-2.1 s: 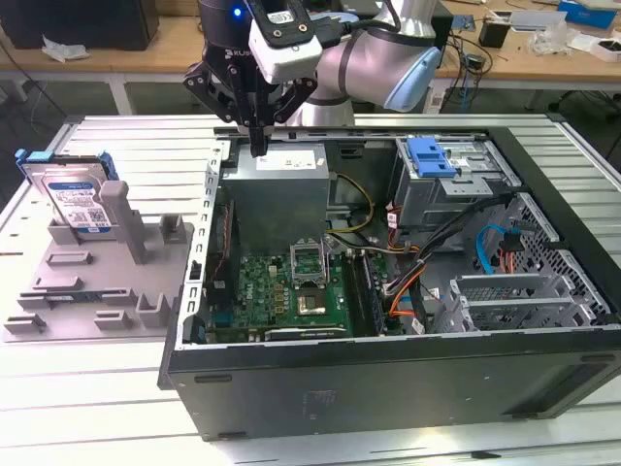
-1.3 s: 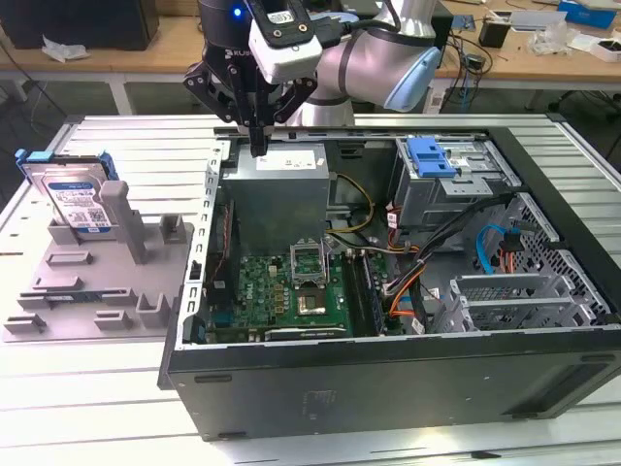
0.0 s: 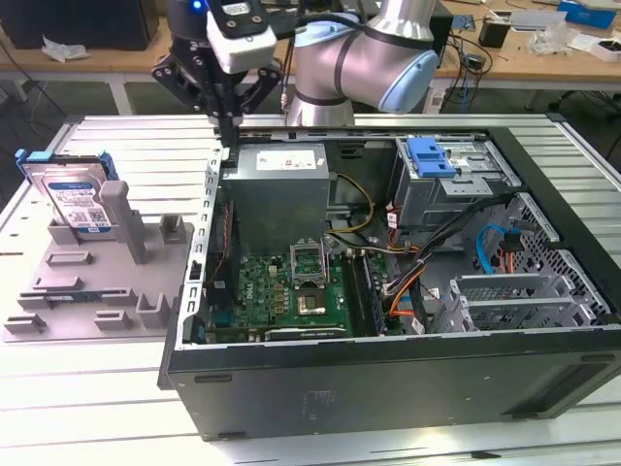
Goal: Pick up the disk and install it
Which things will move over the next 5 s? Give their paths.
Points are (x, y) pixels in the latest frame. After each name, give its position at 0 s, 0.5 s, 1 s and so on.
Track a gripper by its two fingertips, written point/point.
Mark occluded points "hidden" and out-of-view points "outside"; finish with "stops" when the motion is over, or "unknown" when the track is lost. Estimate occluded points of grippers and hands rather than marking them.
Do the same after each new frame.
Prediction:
gripper: (231, 145)/(230, 145) (212, 142)/(212, 142) (197, 141)/(196, 141) (178, 140)/(178, 140) (164, 139)/(164, 139) (150, 138)/(149, 138) (134, 137)/(134, 137) (120, 137)/(120, 137) (107, 135)/(106, 135) (91, 134)/(90, 134) (78, 133)/(78, 133)

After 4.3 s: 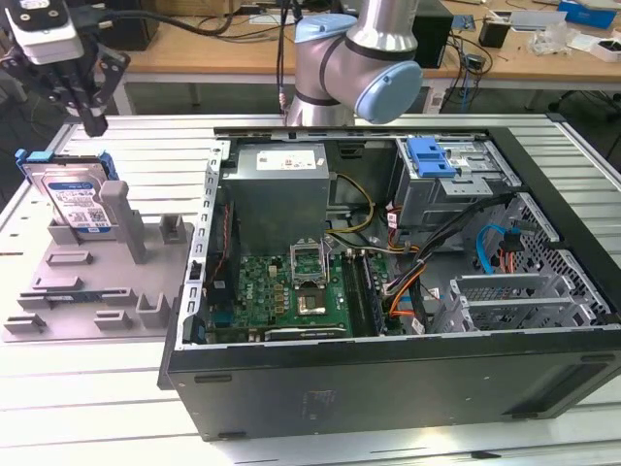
gripper: (97, 135)/(96, 135) (83, 133)/(83, 133) (72, 131)/(71, 131) (61, 129)/(61, 129) (53, 126)/(52, 126) (48, 123)/(48, 123) stops

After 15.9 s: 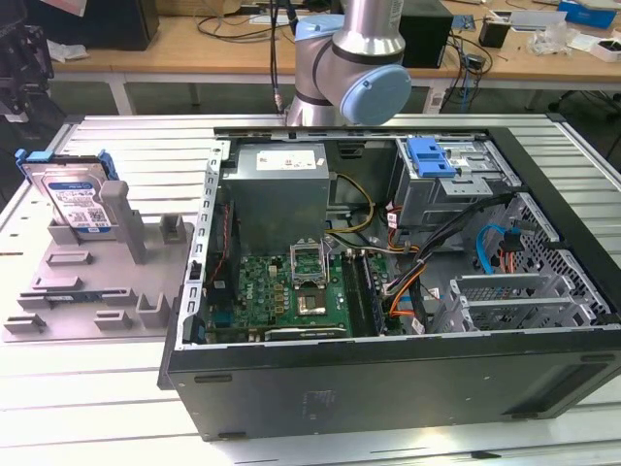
gripper: (44, 122)/(31, 139) (44, 122)/(31, 139) (43, 122)/(29, 139) (41, 124)/(27, 140) (40, 127)/(27, 143) (41, 129)/(27, 146) (41, 131)/(28, 148) (42, 134)/(29, 151) (43, 137)/(30, 154) stops

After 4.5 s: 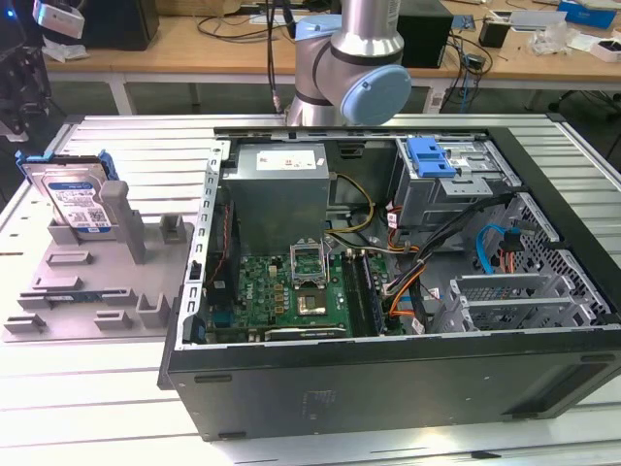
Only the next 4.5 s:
gripper: (43, 139)/(31, 156) (43, 141)/(31, 159) (44, 144)/(32, 161) (45, 148)/(33, 166) (47, 152)/(36, 169) (48, 154)/(37, 171) (50, 156)/(38, 174) (51, 159)/(40, 176) stops

